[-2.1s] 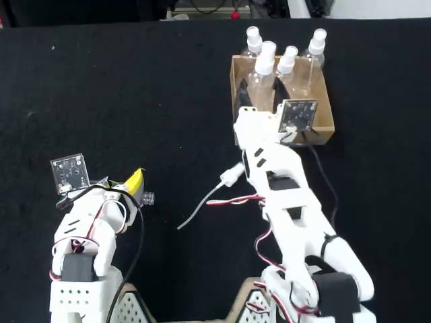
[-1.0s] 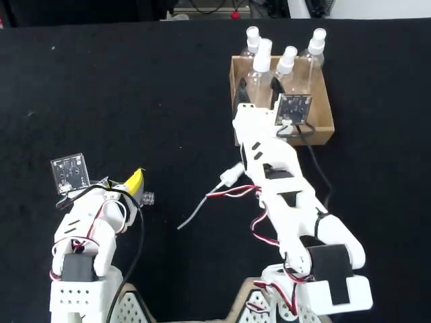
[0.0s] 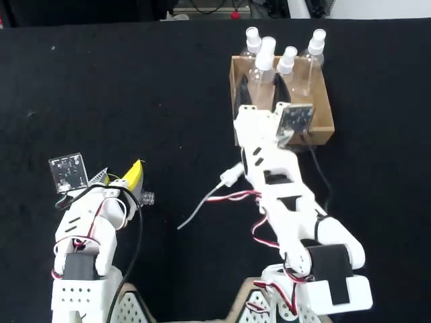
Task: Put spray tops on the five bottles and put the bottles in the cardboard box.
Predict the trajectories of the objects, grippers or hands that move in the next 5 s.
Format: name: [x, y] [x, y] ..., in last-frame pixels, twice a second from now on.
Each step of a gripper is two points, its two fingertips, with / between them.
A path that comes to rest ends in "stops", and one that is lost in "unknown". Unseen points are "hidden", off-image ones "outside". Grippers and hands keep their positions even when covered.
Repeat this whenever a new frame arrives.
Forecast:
clear bottle with white spray top: [261, 83] [260, 90] [258, 97] [257, 100] [257, 102] [256, 103] [255, 105] [257, 107] stops
right gripper: [244, 75]/[277, 73] [244, 80]/[276, 78] [242, 87]/[273, 84] [241, 91]/[272, 88] [241, 92]/[272, 89] [240, 96]/[271, 93] [239, 98]/[271, 96] [240, 98]/[277, 97] [241, 98]/[284, 98] [241, 98]/[292, 101] [242, 99]/[295, 103]

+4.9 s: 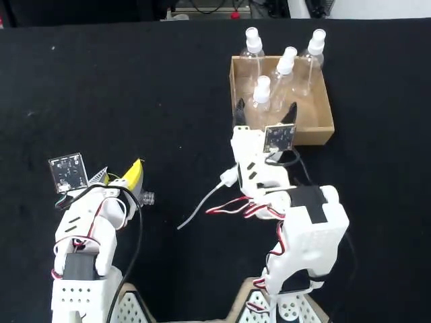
left gripper: [107, 167]/[139, 159] [107, 167]/[139, 159] [107, 167]/[139, 159] [107, 167]/[139, 159] [107, 167]/[139, 159] [107, 167]/[139, 159] [107, 167]/[139, 159] [107, 167]/[139, 159] [105, 166]/[138, 158] [96, 163]/[131, 156] [60, 156]/[97, 143]
right gripper: [242, 98]/[295, 102] [244, 104]/[296, 107] [246, 111]/[299, 113] [252, 124]/[305, 127] [253, 126]/[309, 128] [253, 111]/[316, 109] [259, 90]/[332, 86] [259, 78]/[338, 71] [221, 112]/[286, 99] [192, 139]/[249, 124] [168, 164]/[209, 148]

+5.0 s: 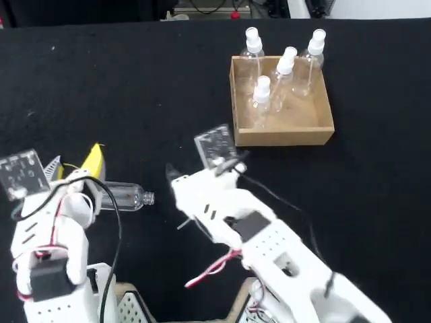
clear uncapped bottle: [114, 196] [114, 196] [140, 193] [169, 192] [186, 189] [193, 184] [195, 184] [198, 186] [201, 189] [204, 192] [204, 191]
white spray top with tube: [218, 188] [218, 188] [218, 188] [218, 189] [218, 189] [223, 187] [225, 187] stops
left gripper: [60, 156]/[97, 143] [32, 161]/[61, 154] [73, 189]/[104, 183] [103, 203]/[137, 201] [118, 203]/[152, 204] [128, 206]/[162, 208] [128, 206]/[163, 208] [131, 206]/[166, 205] [136, 205]/[169, 203] [140, 205]/[173, 201] [120, 190]/[153, 184]
right gripper: [168, 164]/[209, 148] [160, 180]/[198, 161] [161, 180]/[198, 161] [163, 182]/[200, 162] [177, 181]/[206, 166] [176, 188]/[199, 171] [177, 187]/[200, 170] [181, 188]/[205, 172] [183, 190]/[209, 175] [186, 192]/[214, 178] [187, 186]/[217, 178]

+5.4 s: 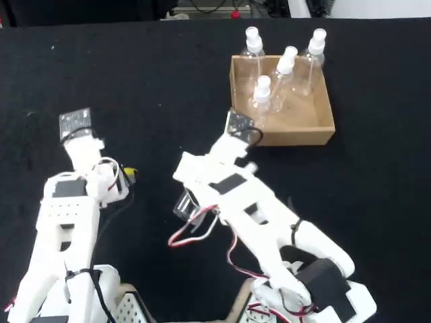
clear uncapped bottle: [204, 190] [203, 193] [202, 193] [201, 193] [203, 192] [208, 191] [213, 189] [216, 189] [216, 192] [215, 195] [214, 195]
white spray top with tube: [228, 188] [228, 189] [228, 190] [228, 190] [228, 190] [229, 191] [230, 192] [231, 193] [234, 195] stops
right gripper: [188, 182]/[220, 179] [189, 176]/[220, 178] [190, 176]/[221, 180] [190, 178]/[220, 183] [192, 180]/[221, 182] [195, 183]/[224, 179] [198, 186]/[226, 176] [202, 185]/[230, 172] [207, 178]/[237, 169] [213, 171]/[244, 165] [204, 176]/[236, 172]

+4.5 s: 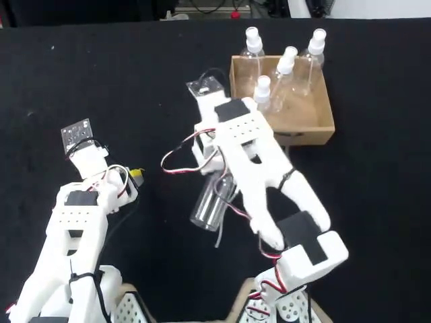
clear uncapped bottle: [215, 195] [214, 195] [211, 194] [204, 187] [210, 179] [213, 171] [213, 172] [214, 177] [213, 185] stops
white spray top with tube: [236, 197] [236, 197] [246, 198] [284, 201] stops
right gripper: [213, 171]/[244, 165] [204, 176]/[236, 172] [195, 188]/[226, 183] [191, 182]/[218, 171] [195, 179]/[216, 165] [196, 171]/[217, 157] [197, 172]/[218, 157] [198, 178]/[220, 163] [198, 186]/[220, 171] stops

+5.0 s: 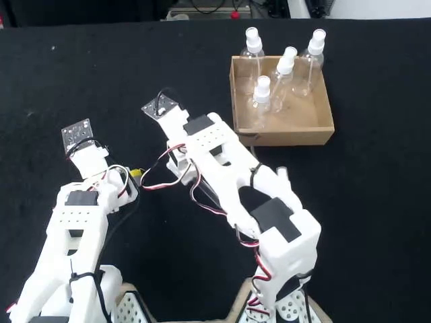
clear uncapped bottle: [213, 184] [212, 185] [251, 193] [299, 202] [282, 207] [246, 207] [293, 204] [316, 219] [335, 232] stops
white spray top with tube: [284, 201] [284, 201] [284, 201] [284, 201] [256, 196] [219, 189] [224, 190] stops
left gripper: [110, 178]/[143, 170] [110, 178]/[143, 170] [110, 178]/[143, 170] [110, 178]/[143, 170] [110, 178]/[143, 170] [115, 181]/[147, 174] [140, 189]/[173, 190] [178, 180]/[208, 187] [211, 170]/[239, 182] [221, 165]/[248, 177] [222, 166]/[249, 178]
right gripper: [197, 184]/[219, 170] [198, 184]/[220, 170] [235, 187]/[260, 177] [282, 191]/[309, 186] [266, 198]/[292, 190] [230, 201]/[255, 189] [278, 192]/[306, 186] [301, 208]/[329, 203] [320, 221]/[348, 217] stops

